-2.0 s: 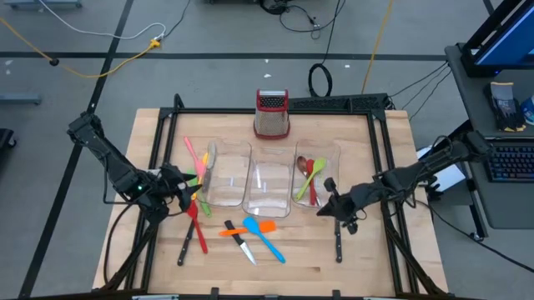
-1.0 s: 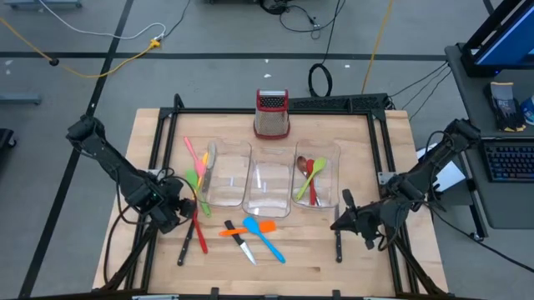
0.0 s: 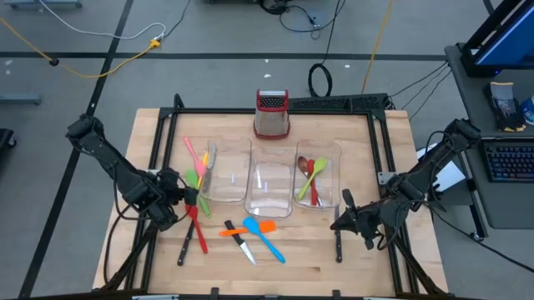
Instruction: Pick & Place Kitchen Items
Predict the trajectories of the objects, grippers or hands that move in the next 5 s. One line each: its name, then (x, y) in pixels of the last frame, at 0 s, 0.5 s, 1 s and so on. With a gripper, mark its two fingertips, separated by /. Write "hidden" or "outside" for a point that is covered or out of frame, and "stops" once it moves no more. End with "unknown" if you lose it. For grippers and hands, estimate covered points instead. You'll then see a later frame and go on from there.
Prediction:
robot's left gripper: (190, 189)/(199, 190) (191, 186)/(198, 186) (191, 168)/(196, 167) (182, 151)/(187, 150) (186, 146)/(191, 146) (183, 138)/(189, 137) (184, 148)/(195, 145) (187, 152)/(198, 147) (188, 150)/(199, 145) (179, 151)/(190, 147) (181, 155)/(192, 151)

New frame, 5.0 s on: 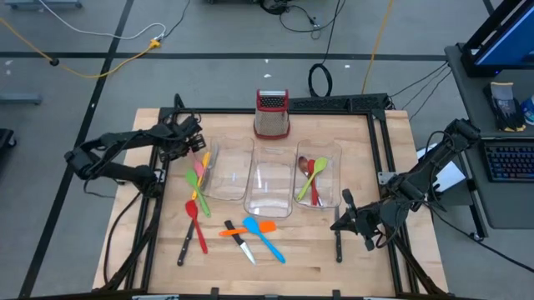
pink spatula: (194, 158) (193, 158) (190, 155) (187, 147) (190, 134) (202, 128) (218, 142) (235, 165) (250, 185) (257, 197) (259, 199)
robot's left gripper: (181, 155)/(192, 151) (184, 152)/(189, 150) (184, 144)/(185, 144) (183, 132)/(183, 132) (190, 123)/(190, 123) (200, 113)/(200, 113) (219, 133)/(219, 133) (241, 156)/(241, 156) (257, 175)/(257, 175) (266, 187)/(266, 187) (267, 188)/(267, 188)
robot's right gripper: (331, 229)/(331, 229) (331, 229)/(331, 229) (331, 229)/(331, 229) (331, 229)/(331, 229) (331, 229)/(331, 229) (330, 229)/(330, 229) (308, 227)/(308, 227) (287, 203)/(287, 203) (276, 202)/(276, 200) (274, 195)/(275, 191) (274, 178)/(274, 175)

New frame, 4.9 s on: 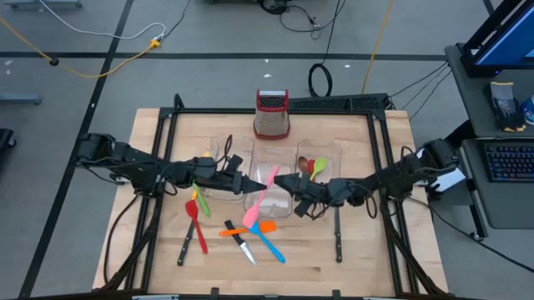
pink spatula: (259, 200) (260, 196) (262, 197) (259, 197) (258, 195) (263, 195) (270, 184) (283, 154) (286, 149) (284, 153) (273, 163)
robot's left gripper: (267, 188)/(267, 188) (267, 182)/(267, 182) (268, 183)/(268, 183) (267, 184)/(268, 184) (268, 182)/(268, 182) (266, 170)/(267, 174) (257, 152)/(259, 160) (248, 148)/(251, 157) (247, 148)/(251, 158) (247, 148)/(251, 158) (245, 152)/(248, 162)
robot's right gripper: (274, 182)/(274, 178) (271, 176)/(271, 173) (259, 169)/(257, 167) (265, 162)/(265, 162) (268, 161)/(268, 161) (271, 165)/(271, 165) (280, 155)/(280, 155) (278, 166)/(278, 166) (281, 185)/(281, 185) (279, 193)/(279, 193) (270, 201)/(270, 201)

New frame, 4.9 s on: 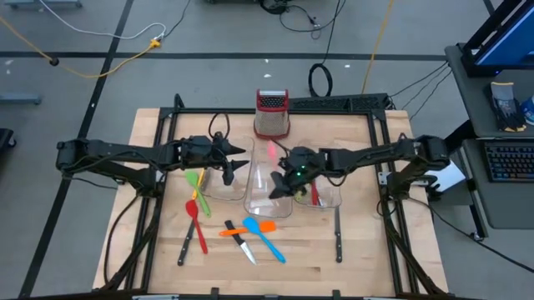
pink spatula: (274, 161) (272, 172) (269, 177) (267, 184) (267, 186) (266, 185) (278, 188) (281, 185) stops
robot's right gripper: (271, 199)/(271, 199) (269, 207)/(269, 207) (267, 205)/(267, 205) (266, 204)/(268, 205) (264, 204)/(265, 204) (265, 202)/(265, 202) (278, 189)/(278, 189) (278, 183)/(278, 183) (276, 186)/(276, 186) (271, 190)/(271, 190) (279, 184)/(278, 180)

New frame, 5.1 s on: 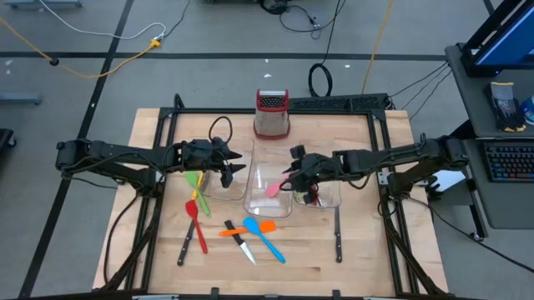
pink spatula: (282, 184) (282, 184) (282, 184) (281, 182) (278, 178) (276, 174) (275, 173) (277, 174) (278, 173) (276, 165) (276, 169)
robot's left gripper: (243, 156)/(246, 165) (243, 156)/(246, 165) (242, 156)/(246, 165) (242, 155)/(246, 165) (242, 155)/(246, 165) (242, 155)/(246, 165) (242, 155)/(246, 165) (248, 161)/(250, 170) (250, 160)/(251, 170) (250, 166)/(251, 177) (250, 172)/(250, 183)
robot's right gripper: (285, 180)/(283, 173) (302, 172)/(298, 162) (303, 169)/(297, 160) (300, 164)/(297, 160) (298, 162)/(298, 162) (300, 159)/(300, 159) (300, 156)/(300, 155) (307, 168)/(307, 167) (313, 185)/(314, 184) (292, 190)/(292, 189) (287, 195)/(288, 195)

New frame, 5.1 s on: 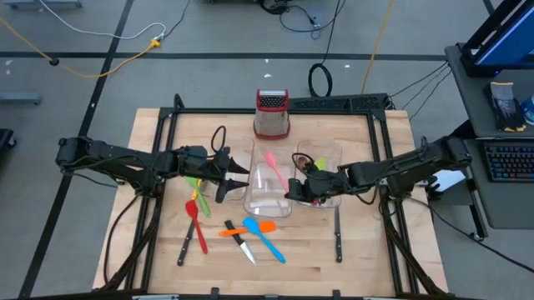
pink spatula: (276, 170) (272, 175) (269, 180) (269, 186) (269, 190) stops
robot's left gripper: (250, 173)/(250, 184) (250, 173)/(249, 185) (250, 173)/(250, 185) (250, 173)/(250, 185) (250, 174)/(249, 185) (249, 182)/(248, 193) (245, 204)/(242, 215) (243, 209)/(239, 222) stops
robot's right gripper: (286, 196)/(286, 196) (283, 208)/(284, 208) (277, 203)/(278, 204) (278, 200)/(280, 200) (274, 202)/(278, 202) (279, 218)/(281, 217) (294, 249)/(294, 248) (286, 257)/(286, 256) (277, 263)/(276, 254) (278, 256)/(279, 245) (275, 251)/(278, 241)

